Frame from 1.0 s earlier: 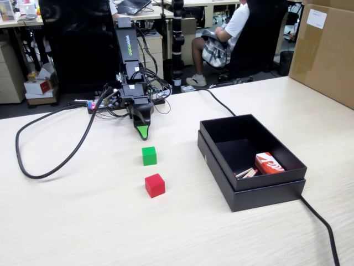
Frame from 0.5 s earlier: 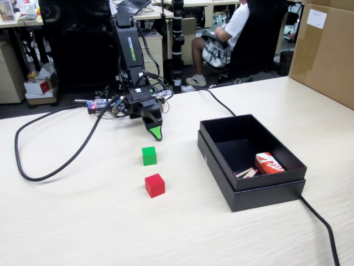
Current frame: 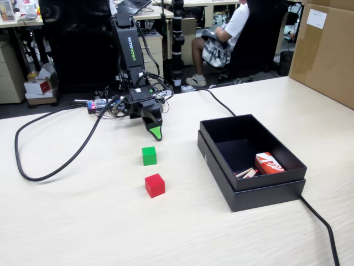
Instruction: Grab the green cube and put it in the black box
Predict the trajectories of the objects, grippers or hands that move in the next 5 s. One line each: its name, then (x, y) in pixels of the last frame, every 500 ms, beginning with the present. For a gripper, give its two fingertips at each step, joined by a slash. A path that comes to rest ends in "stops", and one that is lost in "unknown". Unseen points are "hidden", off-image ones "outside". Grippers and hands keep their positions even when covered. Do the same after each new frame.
green cube: (149, 156) (149, 156) (149, 156) (149, 156) (149, 156) (149, 156) (149, 156) (149, 156) (149, 156) (149, 157) (151, 149)
black robot gripper: (159, 140)/(159, 124) (159, 140)/(159, 124) (159, 140)/(159, 124) (160, 140)/(159, 124) (160, 140)/(161, 123) (161, 140)/(162, 123) (158, 139)/(159, 127) (148, 136)/(148, 136) (142, 137)/(141, 147) (148, 154)/(149, 165) (151, 148)/(152, 159)

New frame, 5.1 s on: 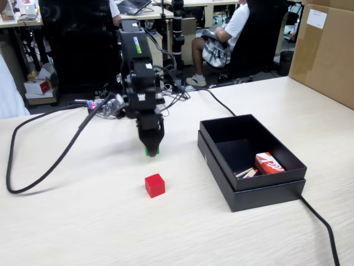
green cube: (152, 147) (194, 109) (226, 132) (224, 147) (224, 150) stops
black robot gripper: (152, 146)/(152, 156) (192, 114)/(200, 118) (223, 139)/(233, 140) (220, 150)/(231, 153) (211, 124)/(225, 123) (180, 112)/(188, 108) (145, 120)/(145, 116) (145, 136)/(145, 120) (145, 139)/(145, 122) stops

